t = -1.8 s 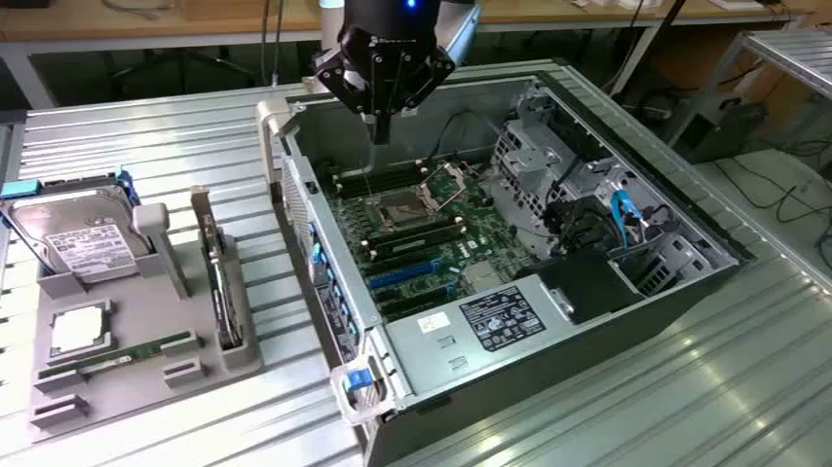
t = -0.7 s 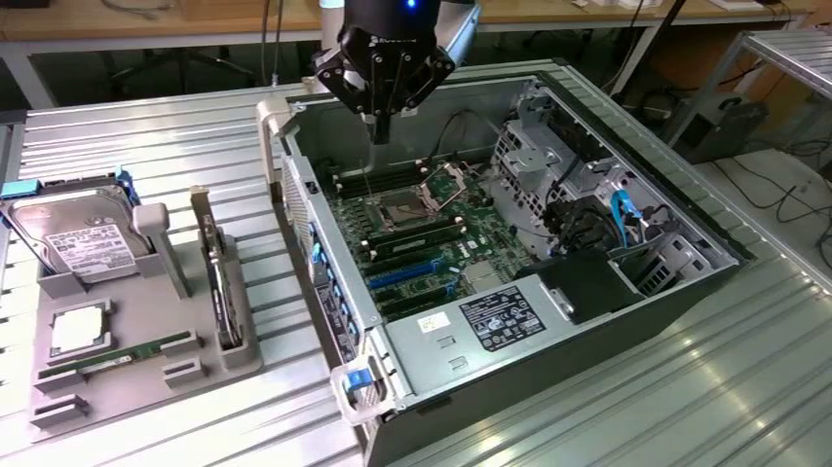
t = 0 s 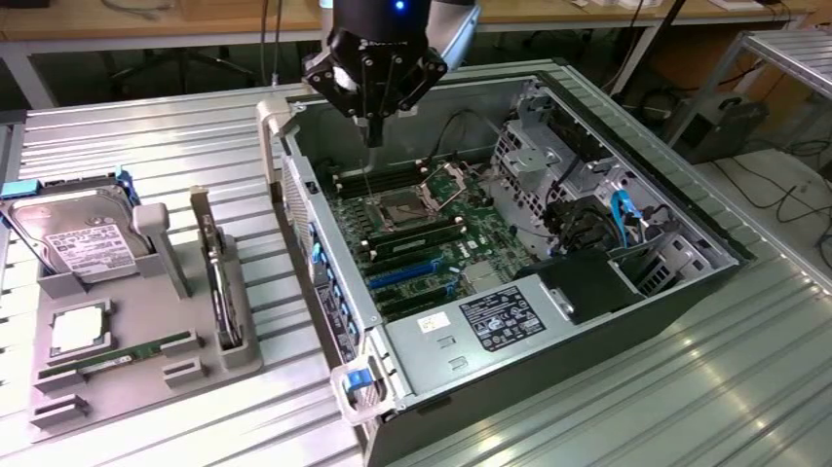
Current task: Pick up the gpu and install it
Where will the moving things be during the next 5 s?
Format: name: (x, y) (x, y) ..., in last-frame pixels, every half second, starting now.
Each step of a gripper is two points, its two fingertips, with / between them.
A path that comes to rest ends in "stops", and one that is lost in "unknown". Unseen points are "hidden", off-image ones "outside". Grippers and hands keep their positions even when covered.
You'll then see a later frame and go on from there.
gripper: (369, 145)/(369, 145) (345, 152)/(344, 152) (320, 158)/(319, 158) (292, 164)/(291, 165) (260, 173)/(259, 173) (224, 186)/(223, 186) (195, 198)/(194, 198) (195, 199)/(194, 199) (195, 199)/(194, 199) (195, 199)/(194, 199) (207, 197)/(182, 201)

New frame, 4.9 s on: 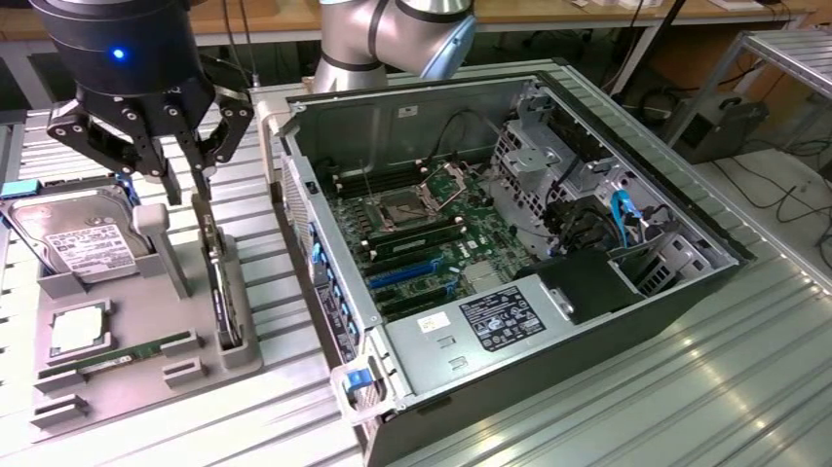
gripper: (203, 198)/(186, 201) (209, 204)/(185, 209) (213, 217)/(189, 222) (223, 223)/(184, 230) (225, 231)/(187, 238) (227, 238)/(190, 245) (229, 247)/(192, 255) (228, 254)/(192, 261) (229, 261)/(194, 269) (230, 267)/(196, 274) (232, 273)/(198, 280)

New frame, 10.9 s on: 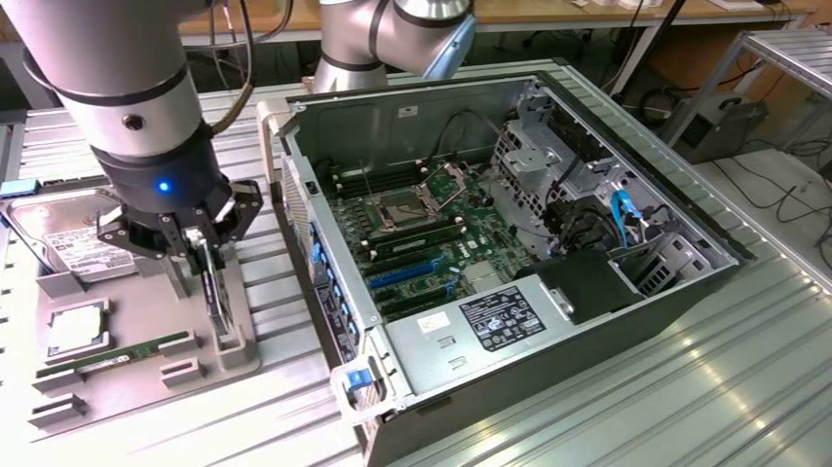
graphics card: (211, 269) (205, 257) (202, 244) (214, 227) (225, 210) (236, 193) (247, 176) (282, 162) (322, 155) (358, 152) (391, 152)
gripper: (218, 262)/(201, 267) (215, 251)/(196, 256) (211, 238)/(192, 243) (215, 220)/(195, 224) (226, 202)/(205, 206) (241, 181)/(219, 186) (261, 158)/(239, 162) (294, 144)/(272, 148) (330, 137)/(309, 141) (361, 132)/(341, 135) (395, 130)/(377, 133)

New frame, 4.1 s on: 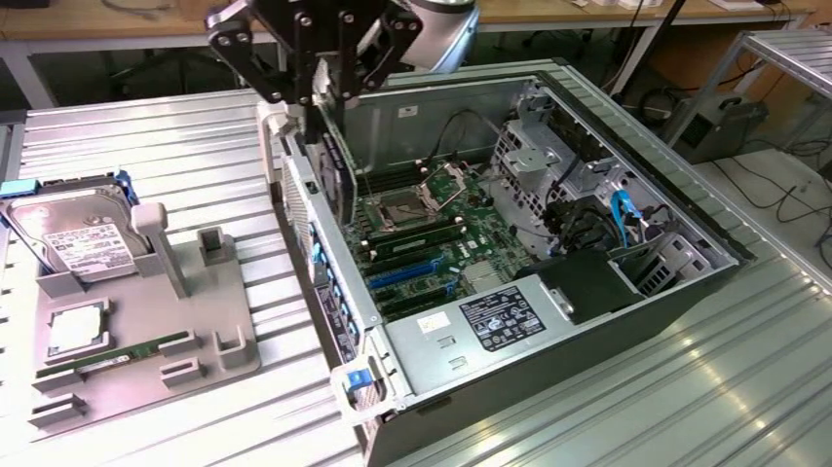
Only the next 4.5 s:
graphics card: (330, 153) (364, 152) (397, 152) (421, 155) (446, 158) (465, 160) (473, 162) stops
gripper: (335, 136)/(315, 140) (366, 131)/(347, 135) (402, 131)/(384, 135) (424, 135)/(407, 138) (454, 142)/(439, 145) (476, 147)/(462, 150) stops

